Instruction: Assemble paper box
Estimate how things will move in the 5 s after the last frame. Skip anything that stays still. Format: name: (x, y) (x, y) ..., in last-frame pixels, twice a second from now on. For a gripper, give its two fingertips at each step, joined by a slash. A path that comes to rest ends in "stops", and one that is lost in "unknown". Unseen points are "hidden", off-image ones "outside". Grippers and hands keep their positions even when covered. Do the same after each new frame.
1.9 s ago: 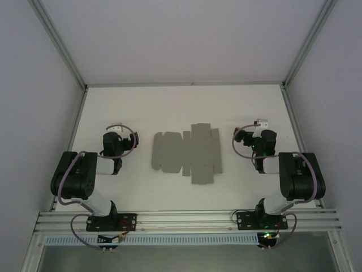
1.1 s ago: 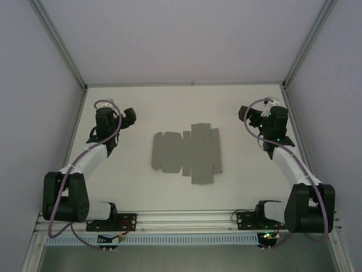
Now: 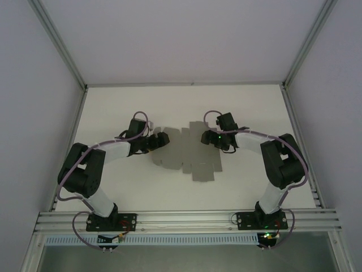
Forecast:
gray cardboard box: (188, 150) (188, 139) (189, 129) (188, 127) (186, 137) (184, 147) (181, 152) (180, 153) (180, 153) (180, 151) (179, 147)
robot's left gripper: (156, 143)/(168, 139) (165, 132)/(165, 132) (159, 115)/(160, 115) (158, 113)/(158, 113) (141, 129)/(156, 123) (134, 139)/(151, 133) (154, 119)/(169, 113) (169, 119)/(178, 116) (177, 120)/(184, 118) (174, 124)/(183, 121) (133, 133)/(151, 129)
robot's right gripper: (205, 140)/(217, 143) (208, 138)/(222, 143) (223, 126)/(232, 128) (222, 133)/(223, 133) (223, 139)/(223, 139) (213, 137)/(213, 137) (203, 131)/(203, 131) (201, 128)/(201, 128) (201, 127)/(201, 127) (201, 127)/(201, 127) (203, 124)/(203, 124)

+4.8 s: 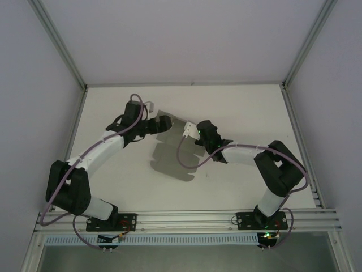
gray cardboard box: (179, 147) (179, 147) (178, 146) (178, 144) (181, 141) (185, 138) (189, 139) (191, 143) stops
robot's left gripper: (152, 124)/(169, 122) (130, 140)/(148, 136) (148, 136)/(161, 134) (161, 135)/(168, 133) (167, 134)/(167, 134) (153, 133)/(168, 130) (131, 120)/(149, 115) (137, 118)/(154, 113) (154, 129)/(164, 128) (162, 132)/(171, 133) (166, 130)/(174, 133)
robot's right gripper: (203, 125)/(203, 125) (202, 124)/(202, 124) (200, 123)/(200, 123) (201, 124)/(201, 124) (201, 123)/(201, 123) (202, 117)/(202, 117) (203, 116)/(203, 116) (203, 121)/(203, 121) stops

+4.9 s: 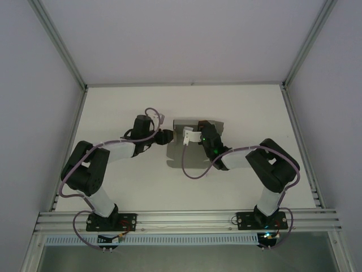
gray cardboard box: (191, 143) (190, 143) (190, 143) (188, 145) (188, 148) (189, 151) (189, 152) (190, 152) (188, 145) (185, 144) (185, 141)
robot's left gripper: (165, 130)/(173, 132) (168, 133)/(177, 137) (171, 130)/(178, 133) (174, 128)/(175, 128) (177, 132)/(178, 132) (180, 134)/(180, 134) (180, 133)/(182, 133) (181, 131)/(184, 132) (175, 128)/(176, 129) (169, 129)/(170, 129) (168, 128)/(169, 128)
robot's right gripper: (203, 121)/(203, 120) (202, 124)/(202, 124) (201, 125)/(201, 125) (199, 132)/(201, 126) (202, 126)/(219, 115) (187, 126)/(200, 122) (188, 131)/(199, 127) (188, 132)/(199, 128) (203, 125)/(220, 120) (209, 126)/(228, 124) (201, 119)/(220, 121)

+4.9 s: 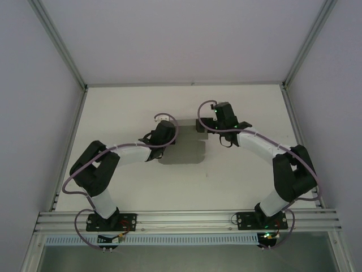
gray cardboard box: (184, 142) (192, 137) (191, 137) (191, 139) (191, 140) (191, 141) (191, 142) (190, 143) (188, 144) (186, 146) (188, 142)
robot's left gripper: (168, 129)/(169, 129) (176, 126)/(176, 126) (174, 124)/(175, 124) (173, 126)/(174, 126) (176, 128)/(176, 128) (176, 128)/(177, 128) (175, 128)/(176, 128) (176, 129)/(177, 129) (175, 129)/(176, 129) (174, 128)/(175, 129) (172, 126)/(173, 126)
robot's right gripper: (200, 122)/(219, 122) (204, 121)/(221, 126) (222, 132)/(242, 138) (221, 137)/(239, 143) (208, 133)/(225, 135) (207, 130)/(226, 132) (225, 132)/(244, 135) (229, 131)/(247, 134) (216, 139)/(227, 137) (200, 139)/(207, 135) (204, 131)/(216, 129)

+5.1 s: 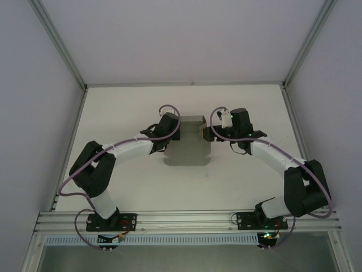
gray cardboard box: (188, 141) (191, 140) (195, 136) (199, 133) (200, 132) (201, 131) (198, 134) (189, 141) (177, 155) (174, 161) (179, 158)
robot's left gripper: (173, 126)/(174, 126) (175, 126)/(176, 126) (177, 127)/(178, 127) (181, 124)/(182, 124) (181, 126)/(182, 126) (181, 125)/(182, 125) (181, 123)/(182, 122) (178, 124)/(179, 124) (174, 138)/(174, 139) (176, 149)/(176, 150) (180, 146)/(180, 147)
robot's right gripper: (205, 131)/(217, 129) (202, 130)/(209, 127) (209, 122)/(209, 122) (214, 117)/(215, 117) (212, 117)/(216, 117) (213, 117)/(215, 117) (216, 116)/(217, 116) (199, 122)/(216, 119) (217, 132)/(237, 133) (225, 137)/(246, 139) (231, 139)/(251, 142)

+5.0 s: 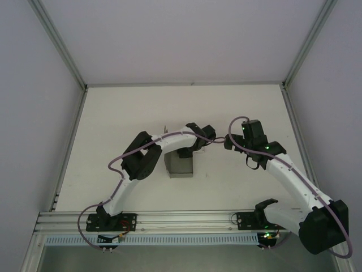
gray cardboard box: (179, 158) (180, 160) (180, 160) (181, 158) (185, 150) (196, 145) (195, 145) (196, 144) (196, 143) (196, 137) (195, 132)
robot's left gripper: (180, 146)/(180, 147) (182, 134)/(183, 153) (165, 100)/(184, 114) (124, 135)/(144, 130) (125, 135)/(145, 130) (129, 134)/(148, 129) (151, 117)/(168, 122) (175, 130)/(183, 139) (178, 134)/(178, 134) (179, 128)/(180, 128) (183, 121)/(183, 121)
robot's right gripper: (231, 139)/(251, 142) (228, 139)/(248, 142) (212, 143)/(229, 139) (183, 151)/(189, 140) (197, 143)/(201, 141) (208, 157)/(213, 158) (204, 137)/(225, 132) (208, 130)/(219, 121) (214, 134)/(218, 130) (215, 130)/(215, 130) (210, 126)/(211, 126)

